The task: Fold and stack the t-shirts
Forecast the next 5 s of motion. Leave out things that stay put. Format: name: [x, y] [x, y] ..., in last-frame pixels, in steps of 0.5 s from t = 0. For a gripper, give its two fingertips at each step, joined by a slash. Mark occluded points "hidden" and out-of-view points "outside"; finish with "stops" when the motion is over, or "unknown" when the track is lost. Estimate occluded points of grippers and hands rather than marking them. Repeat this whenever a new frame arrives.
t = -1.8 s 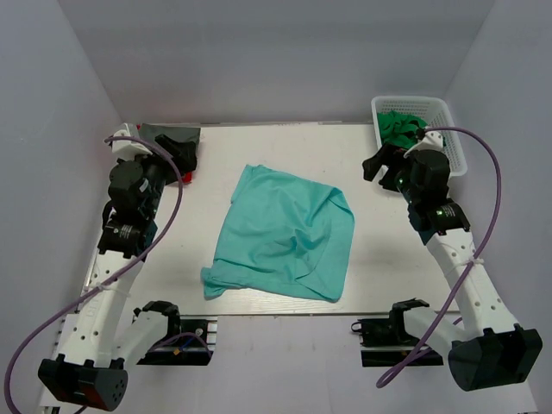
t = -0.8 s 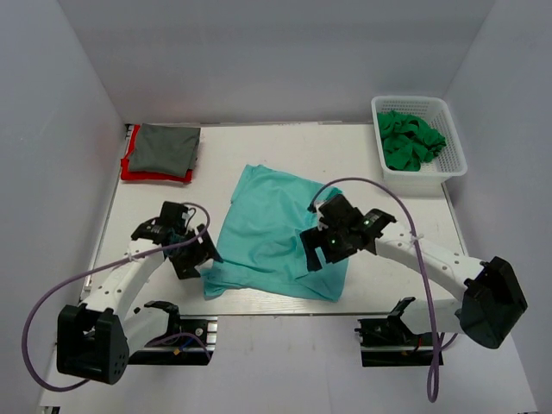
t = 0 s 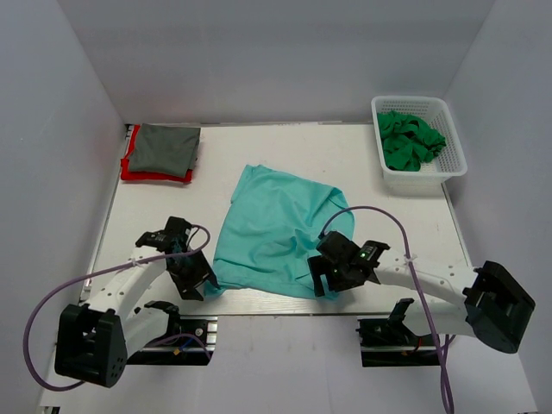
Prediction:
teal t-shirt: [281, 236] [282, 236] [282, 236] [281, 231] [272, 203] [274, 162] [280, 138] [266, 148] [253, 188] [264, 216] [278, 214]
robot's left gripper: [203, 298]/[219, 287] [209, 298]/[220, 290] [218, 302]/[218, 302] [213, 270]/[213, 270] [197, 192]/[197, 192] [174, 99]/[174, 99] [142, 62]/[142, 62] [78, 45]/[78, 45] [60, 74]/[60, 74] [146, 104]/[146, 104] [183, 121]/[183, 121]
robot's right gripper: [316, 293]/[341, 286] [320, 293]/[339, 288] [324, 294]/[335, 290] [330, 291]/[330, 291] [338, 211]/[338, 211] [376, 124]/[376, 124] [427, 83]/[427, 83] [477, 88]/[477, 88] [465, 114]/[465, 114] [412, 144]/[412, 144] [392, 158]/[392, 158]

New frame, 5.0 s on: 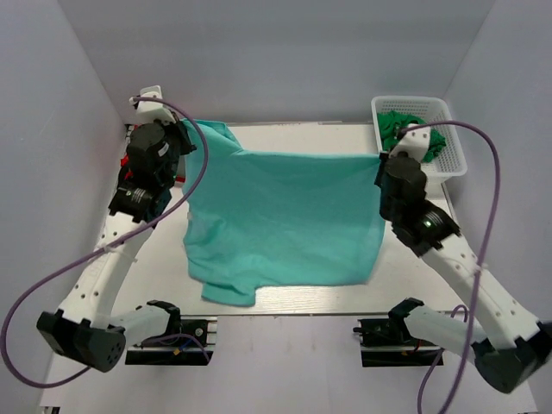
teal t-shirt: [278, 216] [291, 146] [292, 107] [288, 93] [282, 129] [276, 190] [273, 233] [285, 238] [287, 226] [285, 214] [282, 215]
robot's left gripper: [183, 122]/[183, 122] [193, 61]/[193, 61] [190, 29]/[190, 29] [157, 15]/[157, 15] [110, 28]/[110, 28] [98, 98]/[98, 98] [116, 133]/[116, 133] [185, 125]/[185, 125] [208, 137]/[208, 137] [213, 125]/[213, 125] [208, 119]/[232, 113]
robot's right gripper: [393, 158]/[393, 158] [401, 96]/[401, 96] [409, 55]/[409, 55] [434, 47]/[434, 47] [460, 84]/[460, 84] [470, 130]/[470, 130] [463, 155]/[463, 155] [410, 163]/[410, 163] [387, 168]/[387, 168] [374, 147]/[374, 147] [349, 128]/[369, 130]

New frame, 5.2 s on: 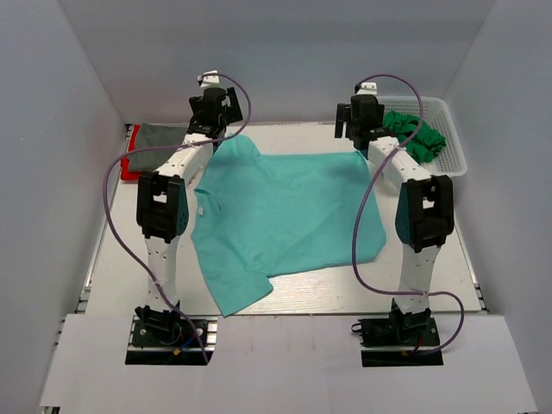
teal t-shirt: [280, 217] [280, 217] [280, 217] [280, 217] [278, 199] [277, 189] [277, 189] [277, 189] [274, 189] [267, 190] [267, 190]
robot's left gripper: [209, 115]/[233, 109] [205, 144]/[231, 137] [215, 265]/[239, 255] [220, 271]/[243, 259] [224, 239]/[247, 228] [211, 216]/[236, 206] [200, 257]/[226, 247] [206, 254]/[231, 242] [207, 245]/[232, 235] [207, 246]/[232, 236] [212, 237]/[237, 227]
robot's right gripper: [344, 128]/[369, 129] [343, 156]/[370, 158] [350, 225]/[375, 233] [342, 239]/[365, 247] [336, 220]/[359, 229] [346, 203]/[369, 212] [361, 226]/[382, 234] [363, 213]/[375, 219] [353, 194]/[353, 194] [292, 207]/[294, 207] [299, 194]/[318, 193]

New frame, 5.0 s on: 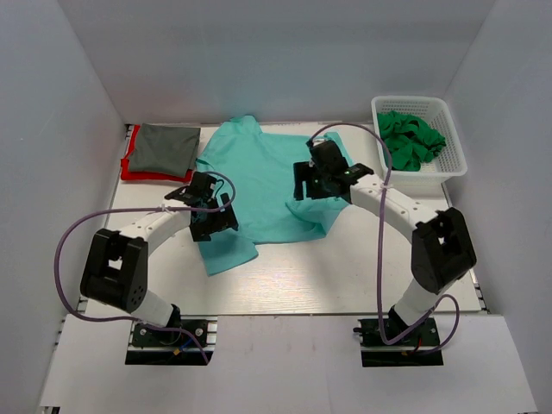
teal t-shirt: [267, 190] [267, 190] [268, 190] [270, 191] [276, 199] [277, 200] [277, 200] [278, 201] [280, 205] stops
robot's left gripper: [212, 238]/[236, 228] [214, 235]/[238, 226] [214, 236]/[238, 227] [212, 238]/[236, 229] [210, 239]/[235, 230] [209, 240]/[234, 230] [209, 240]/[233, 231] [209, 240]/[233, 231] [208, 241]/[233, 232] [212, 213]/[237, 205] [229, 177]/[252, 172]
robot's right gripper: [296, 195]/[316, 193] [312, 214]/[327, 214] [326, 215]/[326, 215] [350, 228]/[350, 228] [366, 253]/[375, 259] [369, 231]/[383, 237] [361, 239]/[374, 242] [372, 249]/[372, 249] [376, 265]/[393, 278] [350, 198]/[376, 203] [337, 160]/[361, 160]

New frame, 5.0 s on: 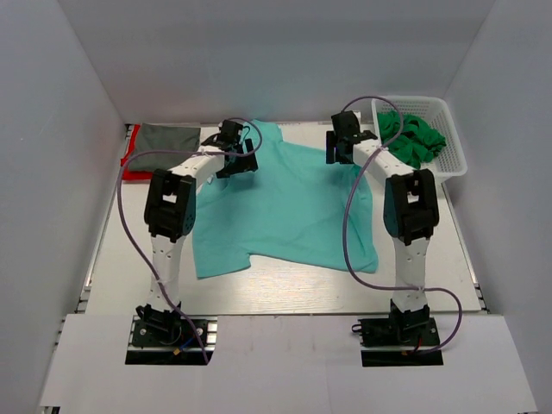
teal t-shirt: [280, 205] [270, 208] [265, 207] [265, 206] [265, 206] [265, 206] [269, 200] [266, 205] stops
robot's left gripper: [229, 176]/[252, 170] [211, 188]/[235, 182] [200, 190]/[223, 183] [199, 190]/[222, 183] [199, 190]/[223, 183] [199, 190]/[223, 183] [199, 190]/[223, 184] [199, 190]/[223, 183] [203, 183]/[227, 176] [210, 252]/[236, 243] [197, 288]/[221, 278]
robot's right gripper: [337, 161]/[361, 160] [339, 169]/[362, 165] [356, 156]/[380, 152] [335, 138]/[357, 134] [335, 144]/[344, 142] [347, 144]/[347, 144] [356, 123]/[356, 123] [350, 115]/[356, 118] [336, 129]/[358, 134] [358, 207]/[381, 217] [363, 207]/[386, 218]

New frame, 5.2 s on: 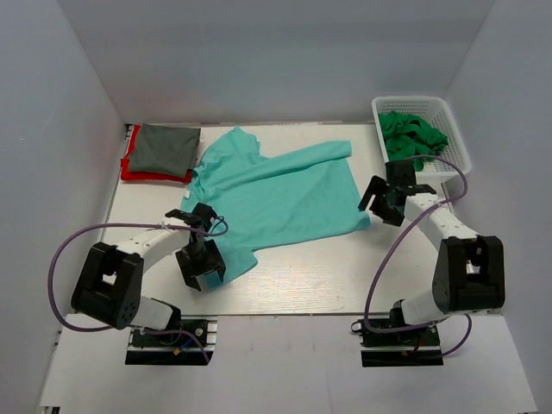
teal t-shirt: [266, 205] [266, 205] [269, 204] [276, 186] [278, 163] [269, 174] [255, 220] [272, 241] [271, 229] [272, 219] [273, 210]
robot's left gripper: [201, 289]/[221, 280] [211, 290]/[220, 286] [216, 288]/[216, 288] [214, 196]/[214, 196] [171, 112]/[171, 112] [122, 88]/[122, 88] [66, 128]/[66, 128] [185, 115]/[185, 115] [213, 139]/[213, 139] [219, 124]/[219, 124] [220, 124]/[241, 116]
robot's right gripper: [362, 210]/[384, 220] [361, 216]/[374, 224] [364, 222]/[364, 222] [378, 189]/[378, 189] [412, 128]/[412, 128] [448, 118]/[448, 118] [468, 160]/[468, 160] [404, 176]/[404, 176] [372, 178]/[372, 178] [364, 148]/[364, 148] [345, 131]/[364, 135]

